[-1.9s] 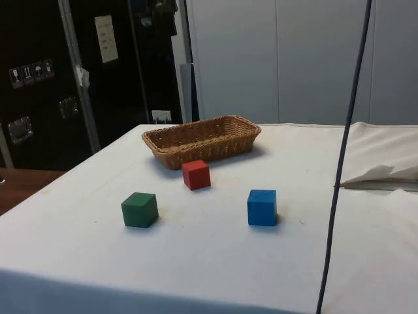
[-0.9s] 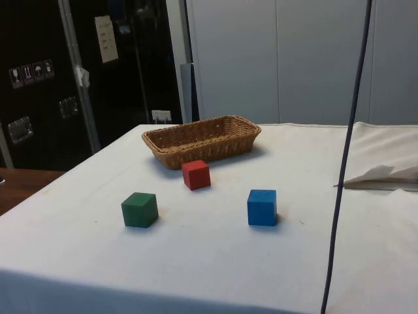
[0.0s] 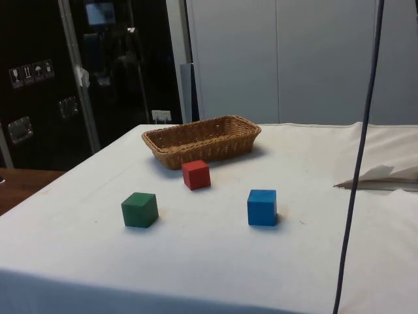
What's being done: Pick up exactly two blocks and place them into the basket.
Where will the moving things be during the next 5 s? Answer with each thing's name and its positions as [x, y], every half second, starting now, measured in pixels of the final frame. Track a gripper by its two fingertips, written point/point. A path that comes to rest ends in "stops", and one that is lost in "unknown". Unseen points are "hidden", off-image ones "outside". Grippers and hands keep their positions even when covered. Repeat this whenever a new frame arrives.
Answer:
green cube: [140, 210] [140, 210] [140, 210] [140, 210] [140, 210] [140, 210] [140, 209] [139, 195] [139, 174] [139, 153] [142, 139]
robot gripper: [108, 105]/[133, 89] [109, 135]/[133, 117] [118, 161]/[141, 142] [122, 188]/[144, 165] [126, 210]/[147, 186] [130, 227]/[149, 203] [132, 225]/[146, 206] [130, 210]/[145, 192] [129, 189]/[145, 172] [129, 168]/[145, 152] [133, 154]/[148, 139]

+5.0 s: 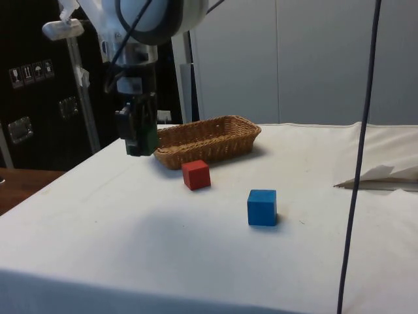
green cube: [142, 139] [152, 135] [147, 136] [150, 136] [163, 138] [170, 134] [177, 130] [185, 128] [187, 137] [189, 143] [189, 143]
robot gripper: [133, 154]/[148, 139] [144, 148]/[158, 134] [139, 149]/[153, 135] [143, 149]/[157, 135] [157, 149]/[169, 137] [164, 145]/[176, 132] [172, 140]/[182, 128] [180, 138]/[189, 126] [182, 147]/[191, 135] [183, 149]/[192, 136] [182, 139]/[192, 125]

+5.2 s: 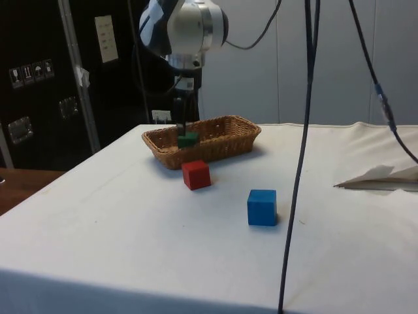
robot gripper: [182, 135]/[192, 121] [175, 126]/[186, 113] [167, 118]/[178, 105] [157, 118]/[168, 105] [149, 122]/[160, 108] [153, 127]/[161, 112] [166, 141]/[170, 126] [176, 157]/[176, 140] [183, 168]/[179, 150] [190, 176]/[181, 159] [199, 180]/[187, 163]

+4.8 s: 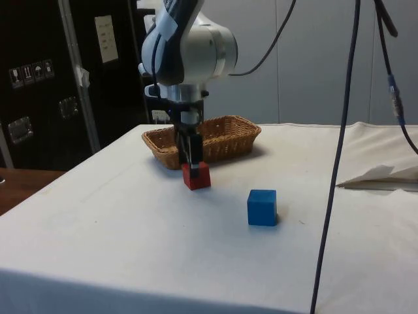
red cube: [196, 175] [196, 175] [197, 177] [201, 169] [201, 158] [199, 145] [197, 134] [197, 130] [197, 128] [199, 129] [201, 130]
robot gripper: [195, 177]/[184, 161] [206, 184]/[191, 167] [204, 184]/[194, 172] [208, 176]/[197, 165] [208, 166]/[198, 155] [204, 153]/[196, 142] [202, 142]/[195, 131] [200, 138]/[196, 127] [199, 135]/[197, 125] [201, 137]/[200, 126] [201, 137]/[202, 127]

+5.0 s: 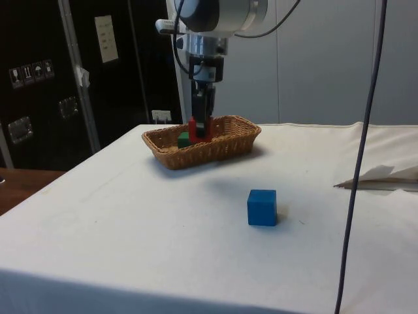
red cube: [201, 130] [201, 130] [202, 130] [209, 129] [214, 132] [212, 121] [217, 123] [221, 126] [225, 128] [225, 134] [225, 136]
robot gripper: [201, 137]/[202, 127] [199, 137]/[205, 127] [198, 136]/[207, 127] [205, 136]/[215, 126] [210, 138]/[220, 129] [208, 126]/[218, 118] [211, 129]/[223, 122] [215, 133]/[227, 126] [219, 137]/[232, 130] [214, 139]/[236, 131] [212, 138]/[237, 129]

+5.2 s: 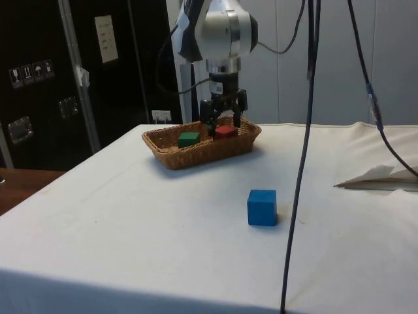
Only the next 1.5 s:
robot gripper: [212, 136]/[237, 127] [206, 124]/[232, 116] [193, 122]/[221, 115] [181, 121]/[210, 114]

